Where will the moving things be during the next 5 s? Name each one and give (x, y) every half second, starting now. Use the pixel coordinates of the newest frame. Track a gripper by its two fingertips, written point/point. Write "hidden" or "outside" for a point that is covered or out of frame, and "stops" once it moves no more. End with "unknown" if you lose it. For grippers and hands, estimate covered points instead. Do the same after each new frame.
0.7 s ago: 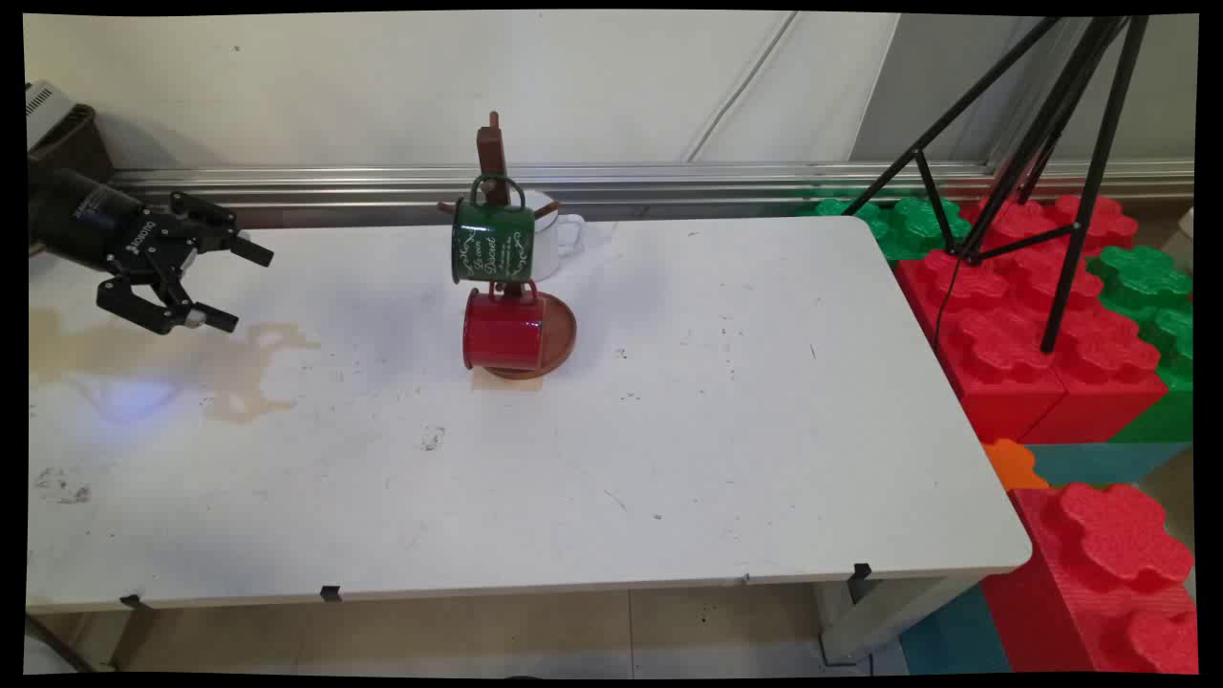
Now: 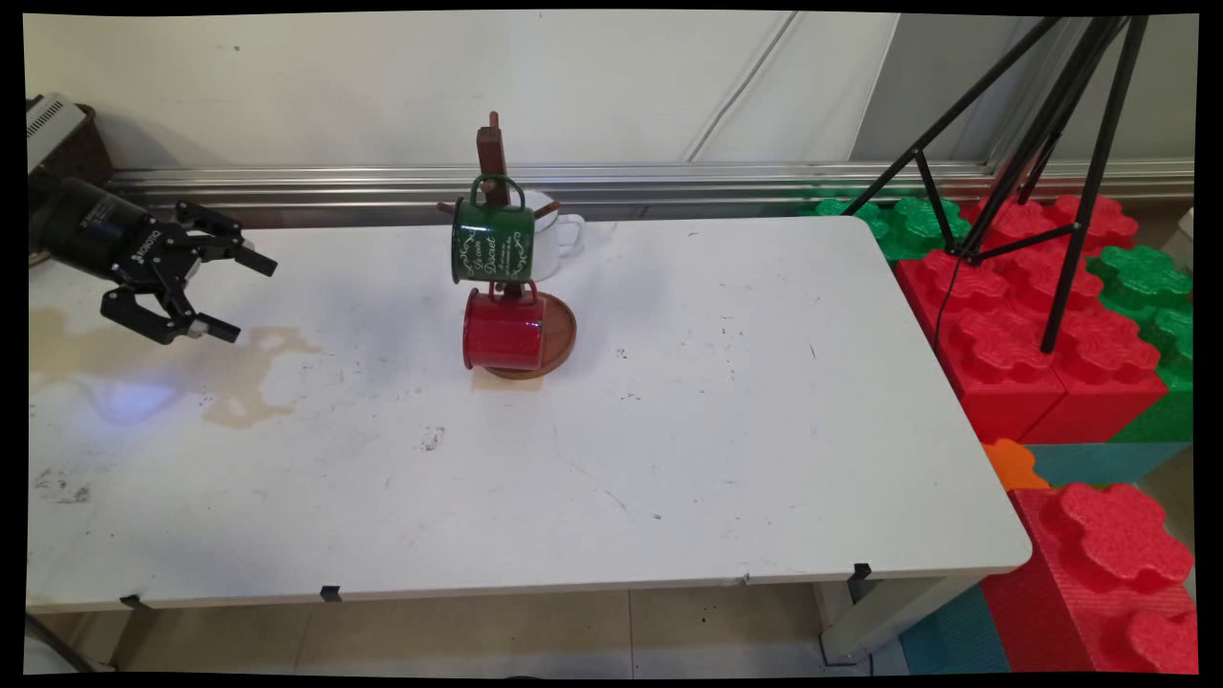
robot gripper: (273, 269)/(237, 334) (288, 279)/(250, 344) (310, 288)/(274, 352) (346, 297)/(314, 360) (376, 306)/(351, 364) (406, 315)/(388, 369) (433, 321)/(420, 372) (451, 321)/(438, 368) (470, 322)/(460, 365) (484, 321)/(477, 364) (498, 323)/(491, 367)

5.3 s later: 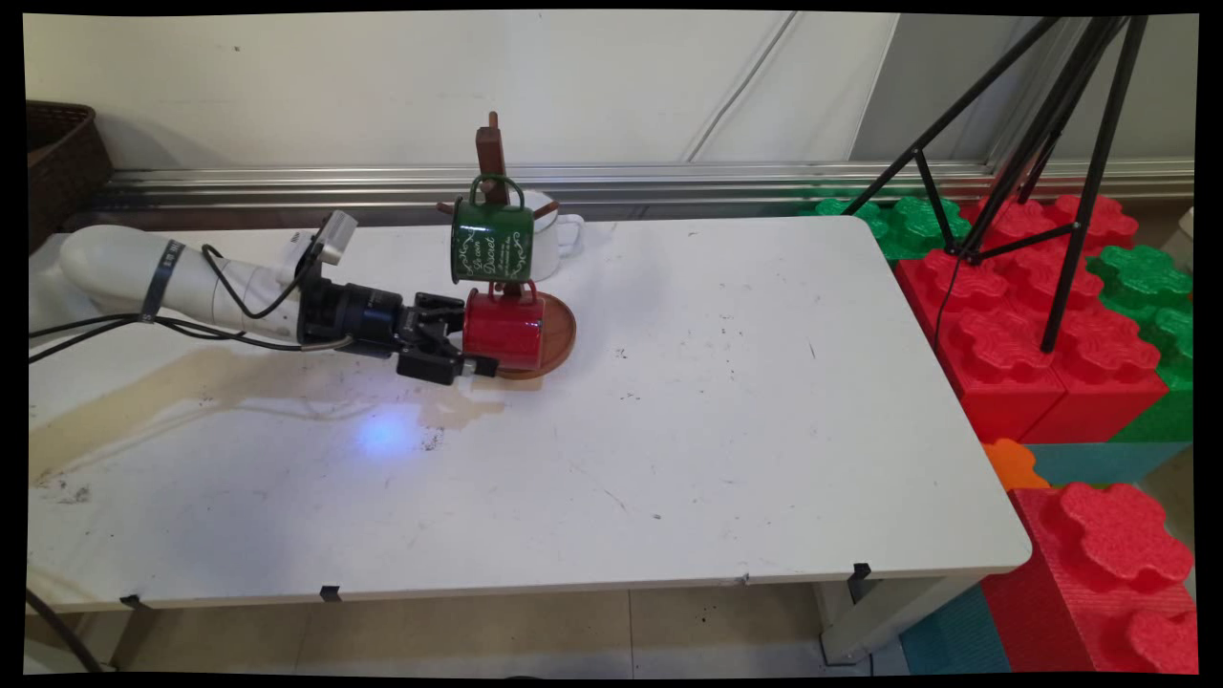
red mug: (504, 329) (505, 327) (508, 327) (499, 331) (482, 345) (457, 352) (416, 347) (376, 341) (343, 343) (322, 357) (302, 370)
robot gripper: (504, 325)/(499, 367) (512, 348)/(512, 355) (512, 348)/(512, 354) (502, 353)/(502, 359) (483, 368)/(482, 375) (456, 377)/(454, 385) (413, 373)/(411, 381) (370, 369)/(368, 377) (335, 372)/(332, 380) (311, 386)/(308, 394) (288, 400)/(284, 407)

